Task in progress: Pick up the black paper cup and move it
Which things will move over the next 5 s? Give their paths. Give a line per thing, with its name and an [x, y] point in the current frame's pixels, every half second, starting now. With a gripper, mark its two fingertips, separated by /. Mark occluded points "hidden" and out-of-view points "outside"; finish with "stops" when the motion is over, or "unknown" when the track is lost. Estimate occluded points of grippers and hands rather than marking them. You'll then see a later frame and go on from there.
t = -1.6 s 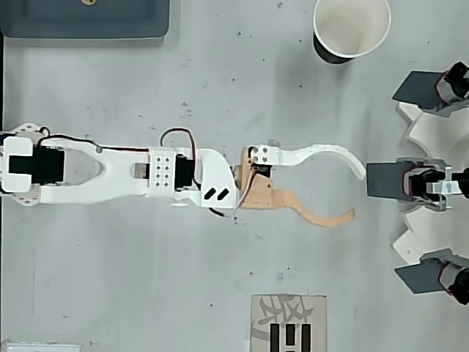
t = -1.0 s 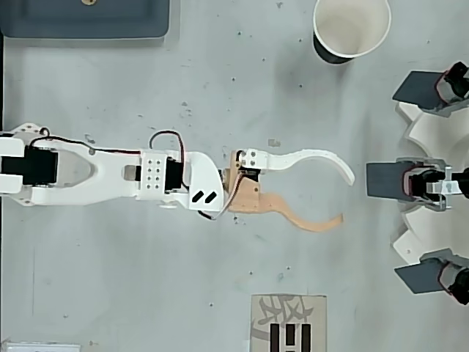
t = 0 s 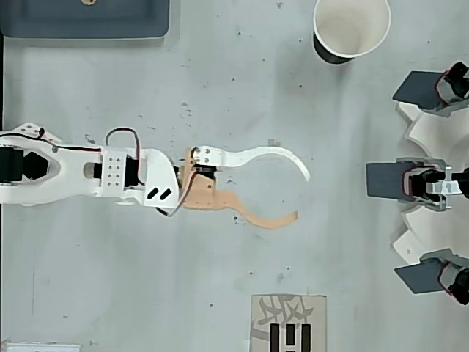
gripper: [277, 188]/[278, 180] [243, 186]/[244, 177] [220, 179]/[221, 167] [220, 143]/[216, 112] [253, 114]/[241, 63] [287, 84]/[269, 29] [323, 74]/[306, 19] [344, 60]/[327, 7] [354, 41]/outside [353, 34]/outside [354, 35]/[343, 6]

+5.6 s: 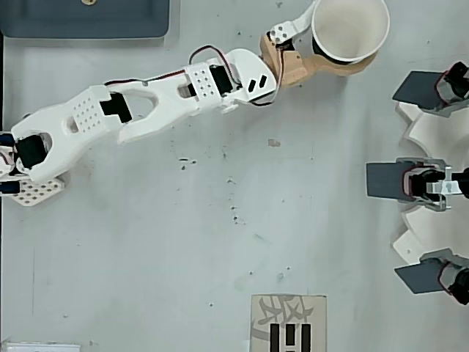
black paper cup: [347, 28] [331, 33] [314, 38] [288, 58] [254, 88] [257, 121] [269, 155] [286, 183] [318, 185] [337, 186] [337, 187]
gripper: [352, 33]/[346, 18] [352, 31]/[349, 22] [326, 38]/[323, 29] [287, 52]/[283, 43] [259, 91]/[256, 82] [253, 130]/[252, 121] [257, 182]/[257, 172] [287, 189]/[288, 179] [318, 191]/[319, 180] [340, 193]/[341, 182] [335, 192]/[336, 181]

